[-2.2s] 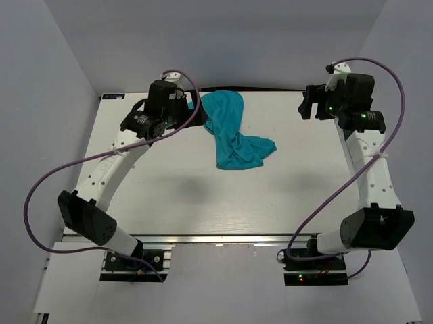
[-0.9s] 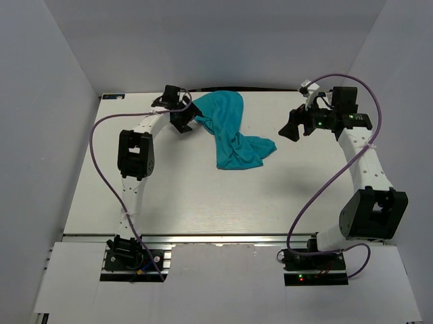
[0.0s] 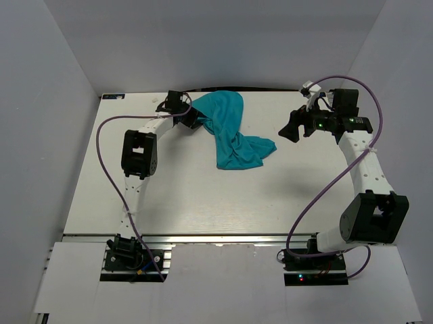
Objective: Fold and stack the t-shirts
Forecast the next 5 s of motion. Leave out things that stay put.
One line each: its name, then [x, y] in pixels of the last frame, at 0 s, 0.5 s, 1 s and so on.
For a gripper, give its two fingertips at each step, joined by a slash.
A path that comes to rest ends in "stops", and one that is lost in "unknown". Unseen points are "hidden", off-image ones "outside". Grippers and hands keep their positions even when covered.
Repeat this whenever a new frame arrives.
teal t-shirt: [233, 132] [231, 131] [211, 119] [184, 96] [204, 93] [224, 95] [212, 100] [228, 88] [234, 95] [223, 99] [225, 99]
robot's left gripper: [202, 123]/[206, 116] [200, 120]/[200, 120] [190, 82]/[190, 82] [181, 20]/[181, 20] [205, 9]/[205, 9] outside outside [228, 7]/[228, 7] [230, 8]/[230, 8] [230, 11]/[230, 11] [234, 13]/[234, 13]
robot's right gripper: [279, 132]/[292, 121] [280, 132]/[293, 121] [278, 134]/[290, 123] [265, 129]/[275, 116] [252, 118]/[263, 100] [254, 120]/[266, 102] [230, 143]/[239, 124] [219, 127]/[233, 114] [240, 104]/[240, 104] [227, 114]/[249, 104] [212, 110]/[234, 102]

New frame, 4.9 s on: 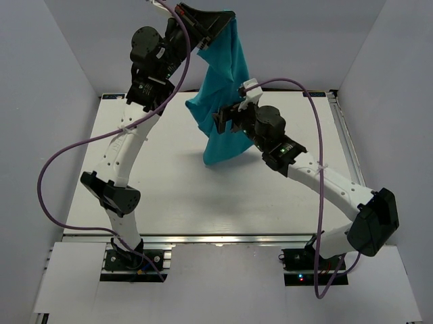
teal t-shirt: [224, 98] [229, 107] [234, 117] [235, 135] [225, 160] [236, 172] [234, 169] stops
robot's left gripper: [233, 12]/[233, 12] [235, 18]/[235, 18] [216, 23]/[216, 23] [195, 70]/[195, 70] [208, 85]/[208, 85] [208, 135]/[208, 135] [209, 121]/[220, 111] [185, 133]/[200, 128] [184, 151]/[197, 149] [191, 148]/[203, 144] [193, 145]/[200, 140]
robot's right gripper: [213, 112]/[235, 103] [224, 105]/[224, 105] [255, 114]/[255, 114] [276, 137]/[276, 137] [264, 148]/[264, 148] [262, 151]/[262, 151] [266, 144]/[277, 137] [270, 137]/[279, 123] [268, 150]/[276, 138] [269, 153]/[276, 141] [269, 154]/[276, 142]

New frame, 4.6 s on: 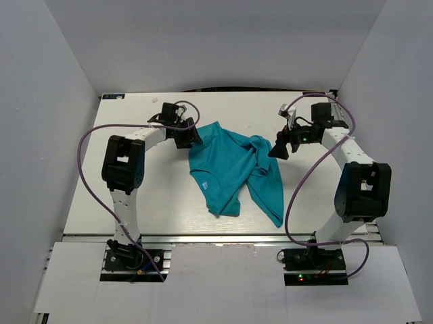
teal t-shirt: [234, 168] [234, 168] [234, 168] [234, 168] [234, 168] [234, 168] [233, 167] [232, 134] [232, 84] [231, 70] [230, 94]
robot's left gripper: [192, 146]/[202, 142] [194, 144]/[200, 140] [198, 140]/[198, 140] [198, 138]/[198, 138] [198, 142]/[198, 142] [198, 141]/[198, 141] [196, 138]/[196, 138] [181, 90]/[181, 90] [151, 36]/[151, 36] [143, 26]/[143, 26] [120, 28]/[120, 28]
robot's right gripper: [268, 154]/[276, 142] [269, 155]/[276, 142] [262, 159]/[271, 148] [261, 161]/[273, 155] [259, 168]/[270, 162] [263, 165]/[263, 165] [267, 149]/[267, 149] [293, 83]/[293, 83] [327, 46]/[327, 46] [346, 35]/[346, 35] [359, 17]/[359, 17]

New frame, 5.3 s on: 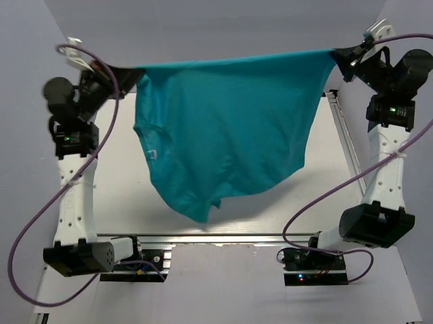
teal t-shirt: [226, 126] [223, 148] [224, 148] [224, 146] [223, 145] [223, 149] stops
robot's left gripper: [142, 69]/[142, 69] [161, 106]/[161, 106] [168, 106]/[168, 106] [167, 101]/[167, 101] [168, 105]/[168, 105] [169, 113]/[169, 113] [169, 114]/[169, 114] [171, 121]/[171, 121] [172, 123]/[172, 123] stops
robot's right gripper: [333, 49]/[333, 49] [294, 95]/[294, 95] [285, 97]/[285, 97] [279, 95]/[279, 95] [276, 95]/[276, 95] [274, 101]/[274, 101] [275, 102]/[275, 102] [276, 103]/[276, 103] [276, 107]/[276, 107] stops

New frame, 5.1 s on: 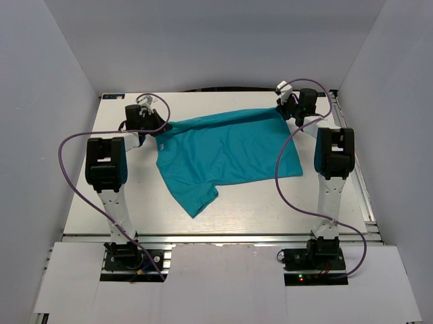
robot's left gripper: [171, 126]/[171, 126] [176, 129]/[176, 129] [175, 130]/[177, 129] [169, 134]/[181, 129] [166, 118]/[174, 115] [181, 128]/[186, 124] [181, 134]/[186, 130] [176, 138]/[182, 133] [171, 126]/[181, 118] [163, 159]/[171, 151] [170, 196]/[178, 186]
robot's right gripper: [278, 108]/[278, 108] [278, 108]/[278, 108] [278, 110]/[279, 109] [282, 112]/[289, 105] [290, 102]/[296, 97] [271, 112]/[275, 109] [274, 115]/[279, 112] [276, 117]/[281, 114] [276, 110]/[288, 99] [288, 152]/[291, 134] [293, 167]/[296, 149]

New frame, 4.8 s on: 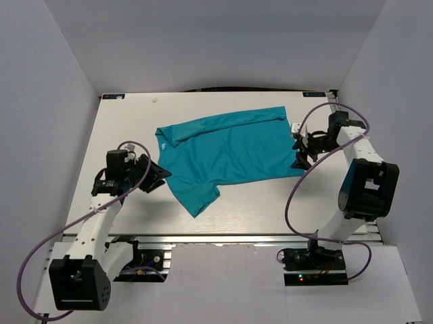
robot's left gripper: [164, 182]/[171, 173] [170, 200]/[178, 191] [173, 203]/[180, 194] [176, 197]/[182, 190] [179, 196]/[181, 194] [179, 195]/[179, 195] [178, 196]/[178, 196] [178, 196]/[178, 196] [178, 196]/[178, 196] [177, 188]/[177, 188] [178, 170]/[178, 170]
robot's right gripper: [291, 166]/[293, 149] [295, 166]/[297, 148] [301, 175]/[300, 158] [300, 175]/[299, 158] [299, 177]/[298, 160] [300, 180]/[297, 163] [300, 178]/[298, 169] [300, 178]/[298, 171] [299, 174]/[299, 173] [298, 165]/[298, 165] [299, 149]/[299, 149]

